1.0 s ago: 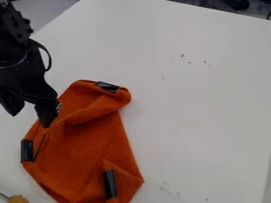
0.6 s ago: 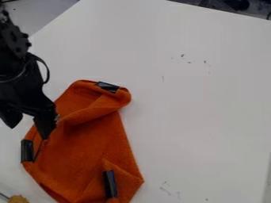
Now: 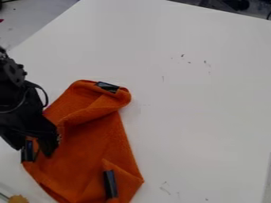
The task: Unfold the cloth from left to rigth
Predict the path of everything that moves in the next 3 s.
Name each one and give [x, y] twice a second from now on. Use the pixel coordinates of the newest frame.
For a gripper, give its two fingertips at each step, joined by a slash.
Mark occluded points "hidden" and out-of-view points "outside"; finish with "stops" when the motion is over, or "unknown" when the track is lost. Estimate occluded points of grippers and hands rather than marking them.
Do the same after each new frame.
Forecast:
orange cloth: [84, 145] [82, 143] [79, 141] [86, 141] [100, 142] [112, 143] [123, 144]
black gripper: [18, 150]/[48, 157] [34, 150]/[47, 146] [41, 124]/[49, 124] [89, 113]/[95, 113] [165, 110]/[171, 110] [183, 112]/[203, 112] [202, 113]/[235, 114]

